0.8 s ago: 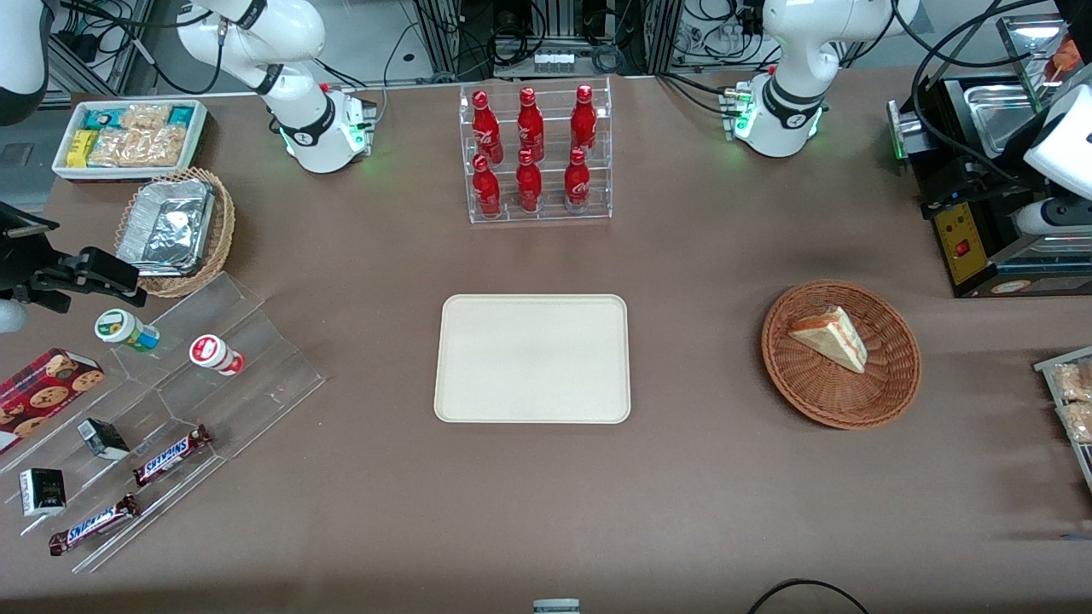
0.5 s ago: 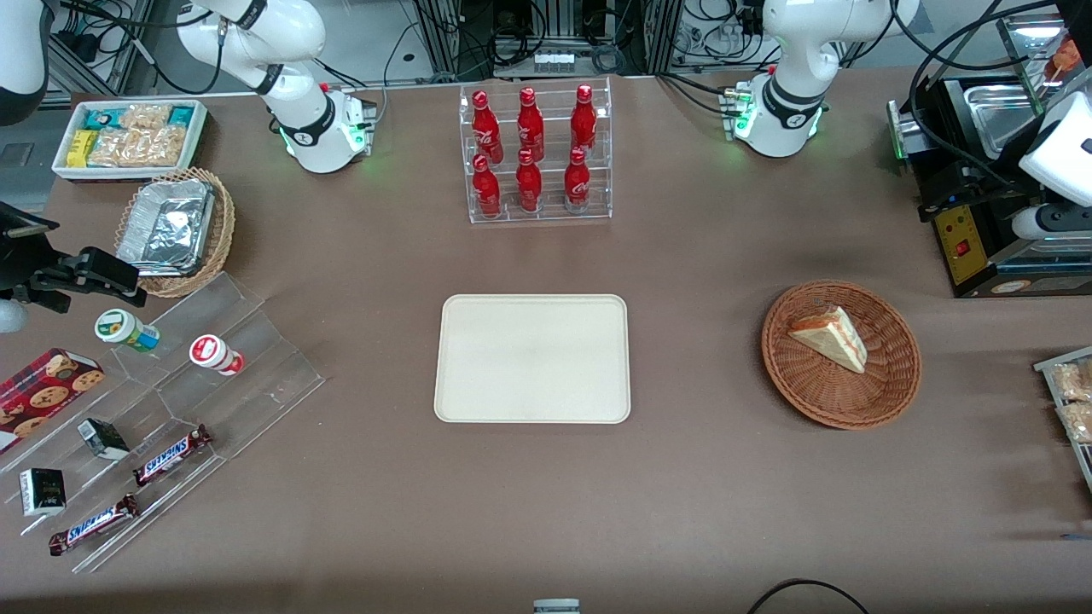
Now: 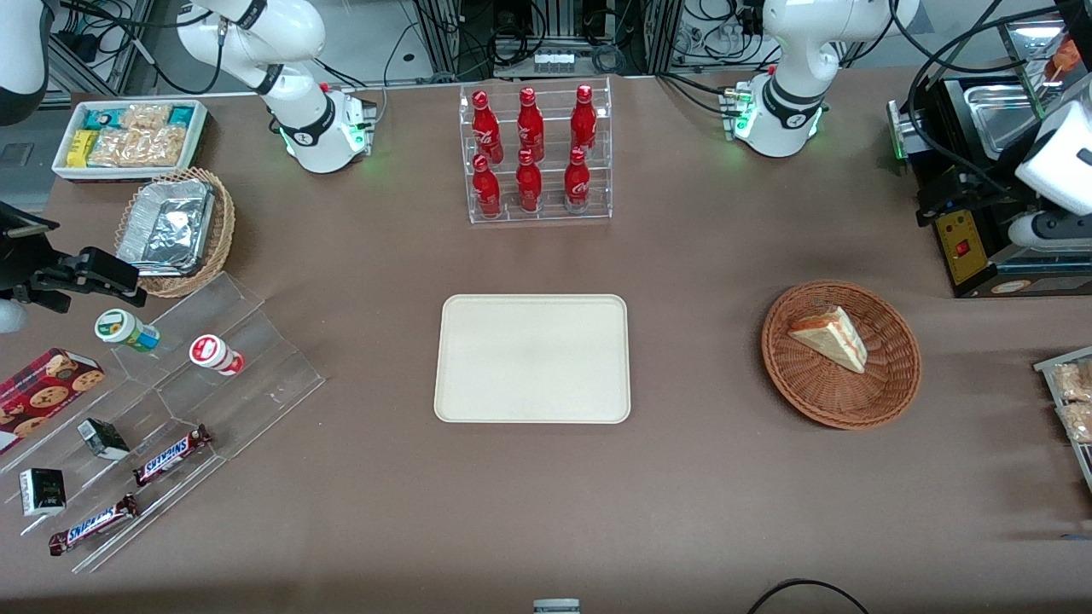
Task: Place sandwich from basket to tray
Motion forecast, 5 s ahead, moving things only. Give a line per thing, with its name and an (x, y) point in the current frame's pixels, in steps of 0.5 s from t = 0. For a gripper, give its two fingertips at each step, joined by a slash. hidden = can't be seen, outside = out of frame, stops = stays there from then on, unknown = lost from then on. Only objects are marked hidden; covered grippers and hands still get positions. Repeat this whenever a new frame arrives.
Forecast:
triangular sandwich: (831, 338) (831, 338) (831, 338) (831, 338) (831, 338) (831, 338) (785, 352) (738, 367) (667, 372) (602, 362) (587, 362)
gripper: (921, 221)/(992, 217) (909, 275)/(970, 255) (881, 329)/(925, 299) (858, 345)/(884, 307) (836, 356)/(853, 317) (821, 353)/(834, 324) (823, 339)/(830, 326) (778, 364)/(787, 354) (655, 360)/(665, 356) (601, 349)/(610, 349) (585, 352)/(597, 352)

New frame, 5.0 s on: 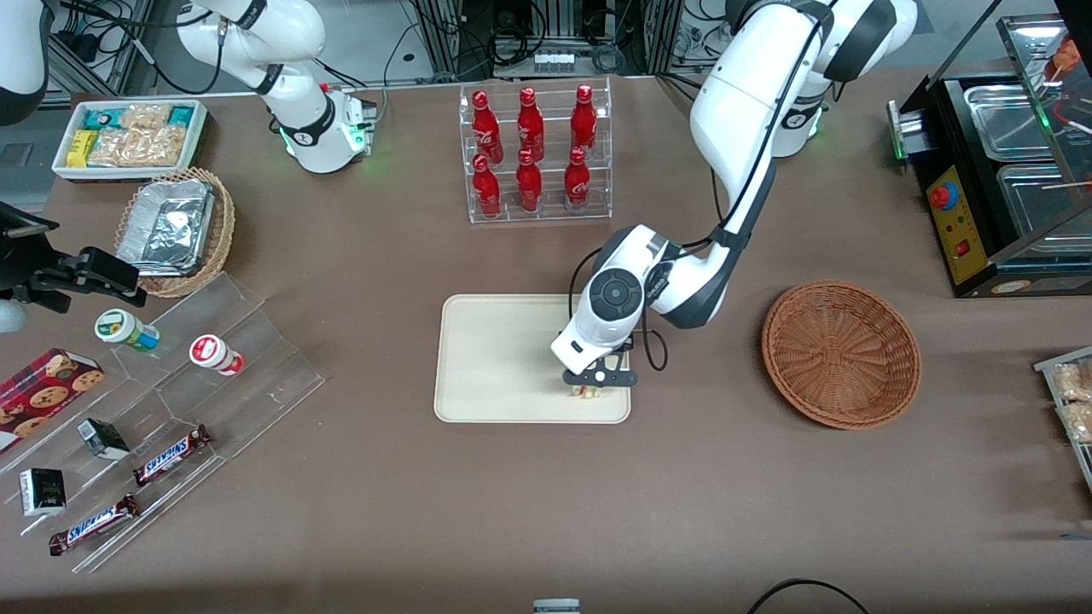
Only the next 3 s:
gripper: (585, 352)/(597, 352) (577, 351)/(603, 352) (564, 357)/(609, 356) (648, 348)/(701, 336) (775, 343)/(832, 326) (839, 276)/(905, 270) (900, 203)/(974, 206)

